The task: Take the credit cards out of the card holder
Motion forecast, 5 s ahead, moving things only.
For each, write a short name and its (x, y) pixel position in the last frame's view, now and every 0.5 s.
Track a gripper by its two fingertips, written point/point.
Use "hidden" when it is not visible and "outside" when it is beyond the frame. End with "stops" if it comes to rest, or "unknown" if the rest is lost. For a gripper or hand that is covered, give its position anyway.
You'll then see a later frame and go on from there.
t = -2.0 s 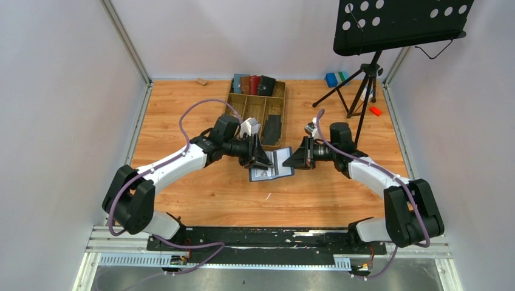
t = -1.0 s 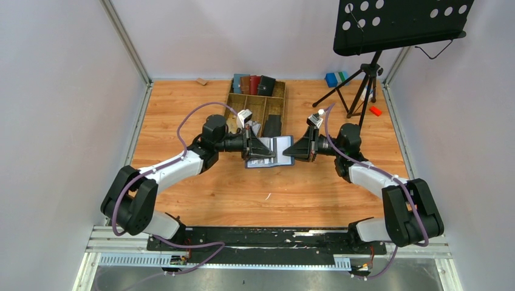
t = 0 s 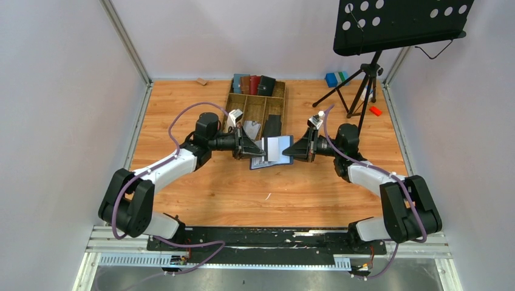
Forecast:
blue card holder: (271, 153) (278, 166) (283, 175) (285, 175) (287, 173) (288, 173) (287, 171) (285, 165) (278, 154) (274, 146) (273, 149)
silver card with black stripe: (269, 149) (251, 140) (246, 130) (249, 126) (251, 125) (251, 129) stops
white printed card: (261, 156) (270, 169) (275, 180) (277, 179) (279, 177) (280, 177) (279, 175) (276, 169) (269, 157) (262, 148) (261, 150)
robot's left gripper: (264, 153)/(264, 153) (247, 144)/(247, 144) (242, 132)/(242, 132) (247, 125)/(247, 125) (249, 128)/(249, 128) (246, 130)/(248, 130) (241, 126)/(246, 126) (237, 131)/(248, 129) (245, 152)/(256, 143) (251, 151)/(256, 139) (258, 148)/(258, 144)
robot's right gripper: (282, 152)/(282, 153) (285, 164)/(286, 164) (289, 173)/(290, 173) (291, 173)/(292, 174) (294, 171)/(294, 171) (294, 171)/(294, 171) (293, 168)/(293, 169) (292, 163)/(292, 164) (286, 153)/(286, 153) (284, 144)/(284, 144) (284, 151)/(284, 152)

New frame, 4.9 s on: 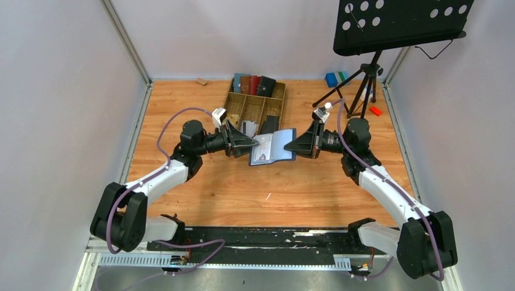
blue card holder: (273, 147) (272, 153) (270, 158) (273, 161) (278, 156) (281, 151) (282, 152) (282, 150) (280, 146) (281, 148) (285, 147)
white printed card: (261, 149) (261, 153) (260, 157) (263, 160) (269, 153) (272, 148) (271, 148) (271, 146) (269, 143) (270, 145) (274, 143)
robot's left gripper: (257, 148)/(258, 142) (258, 145)/(258, 144) (257, 151)/(257, 151) (261, 154)/(261, 154) (266, 148)/(266, 148) (268, 141)/(268, 141) (268, 141)/(268, 141) (267, 138)/(267, 138) (264, 136)/(264, 136) (266, 137)/(266, 137) (270, 134)/(270, 134)
robot's right gripper: (284, 148)/(284, 148) (285, 156)/(285, 157) (291, 154)/(297, 157) (291, 156)/(294, 157) (283, 157)/(287, 158) (279, 157)/(282, 160) (278, 152)/(279, 155) (278, 146)/(279, 149) (277, 142)/(278, 144) (275, 141)/(279, 149) (275, 138)/(283, 147)

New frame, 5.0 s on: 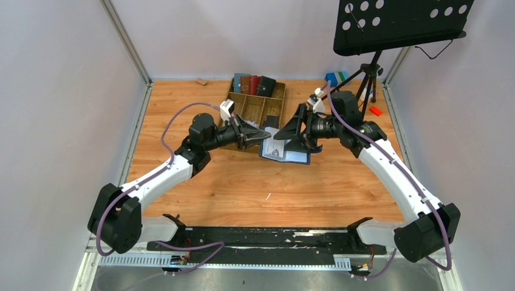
blue card holder: (285, 147) (285, 145) (285, 143) (284, 141) (283, 147) (283, 153) (284, 157) stops
white printed card: (274, 143) (274, 141) (274, 138) (274, 136) (273, 141) (273, 146) (275, 154) (274, 155) (274, 155) (274, 153) (278, 155)
robot's left gripper: (270, 135)/(270, 135) (271, 132)/(271, 132) (269, 130)/(269, 130) (271, 130)/(271, 130) (274, 133)/(274, 131) (279, 143)/(279, 141) (278, 151)/(279, 148) stops
robot's right gripper: (275, 138)/(283, 147) (277, 139)/(283, 145) (281, 138)/(282, 140) (282, 138)/(283, 139) (281, 145)/(281, 145) (280, 150)/(280, 150) (286, 155)/(286, 155) (287, 155)/(287, 156) (282, 150)/(284, 154) (282, 152)/(282, 152) (289, 155)/(289, 155)

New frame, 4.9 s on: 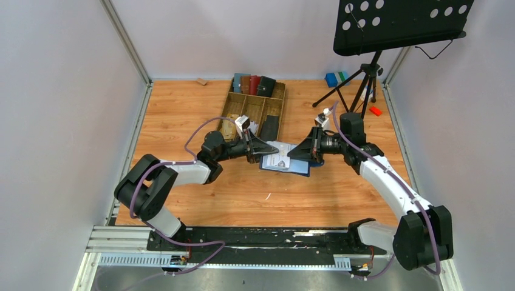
blue card holder: (285, 158) (285, 158) (284, 156) (285, 156) (286, 155) (288, 155) (289, 157) (287, 154) (282, 153) (264, 163) (244, 178)
white printed card: (278, 155) (278, 154) (277, 152) (279, 153) (280, 152) (282, 153) (283, 154) (292, 153) (296, 152) (293, 146) (265, 130)
robot's left gripper: (278, 151)/(278, 149) (277, 150)/(277, 148) (277, 148)/(276, 146) (279, 148)/(279, 146) (280, 146)/(279, 145) (280, 147)/(280, 145) (280, 149)/(280, 147) (278, 146)/(278, 145) (273, 146)/(273, 144) (259, 158)/(260, 157) (239, 174)/(241, 174)
robot's right gripper: (288, 154)/(288, 154) (293, 156)/(293, 156) (293, 152)/(294, 155) (289, 153)/(290, 156) (287, 154)/(287, 154) (290, 156)/(290, 156) (293, 158)/(293, 158) (299, 157)/(299, 157) (302, 157)/(302, 157) (298, 149)/(298, 149) (262, 126)/(262, 126)

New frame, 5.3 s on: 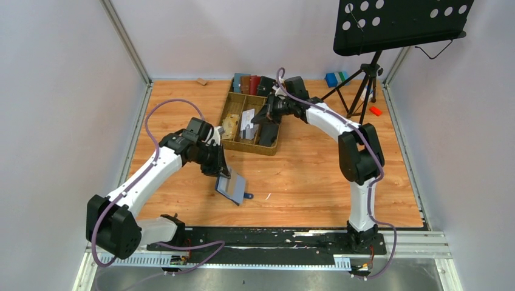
blue card holder: (231, 187) (225, 183) (226, 180) (234, 175) (252, 166) (263, 167) (264, 182) (263, 190) (267, 193) stops
white printed card: (248, 120) (249, 125) (249, 129) stops
robot's left gripper: (228, 177)/(230, 176) (222, 173)/(224, 173) (221, 172)/(223, 172) (229, 169)/(231, 169) (243, 155)/(245, 154) (262, 160)/(264, 159) (259, 174)/(261, 174) (257, 182)/(260, 181) (260, 184)/(263, 184) (261, 185)/(262, 185) (259, 183)/(259, 183)
robot's right gripper: (253, 120)/(253, 120) (253, 124)/(253, 124) (250, 124)/(252, 126) (257, 121)/(262, 123) (270, 135)/(285, 136) (281, 157)/(288, 158) (280, 182)/(280, 182) (268, 192)/(268, 192) (266, 193)/(266, 193) (270, 194)/(270, 194) (273, 194)/(273, 194)

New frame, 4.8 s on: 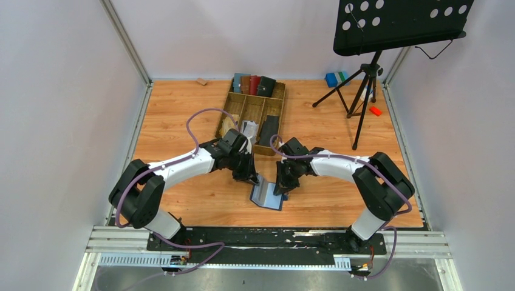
blue card holder: (266, 194) (268, 194) (266, 194) (267, 195) (266, 198) (266, 197) (268, 183) (273, 167) (277, 154) (275, 160) (278, 158)
robot's left gripper: (259, 184)/(259, 184) (262, 185)/(262, 185) (258, 185)/(259, 185) (258, 186)/(258, 186) (255, 194)/(264, 193) (263, 197)/(263, 197) (268, 174)/(268, 174) (273, 157)/(273, 157) (273, 154)/(273, 154) (268, 161)/(269, 160) (238, 158)/(247, 153)
robot's right gripper: (274, 194)/(274, 194) (268, 193)/(268, 193) (280, 189)/(280, 189) (277, 187)/(277, 187) (275, 197)/(275, 197) (276, 195)/(276, 195) (276, 153)/(296, 151) (296, 157)/(313, 160) (289, 159)/(294, 163) (293, 161)/(293, 161) (291, 154)/(292, 154)

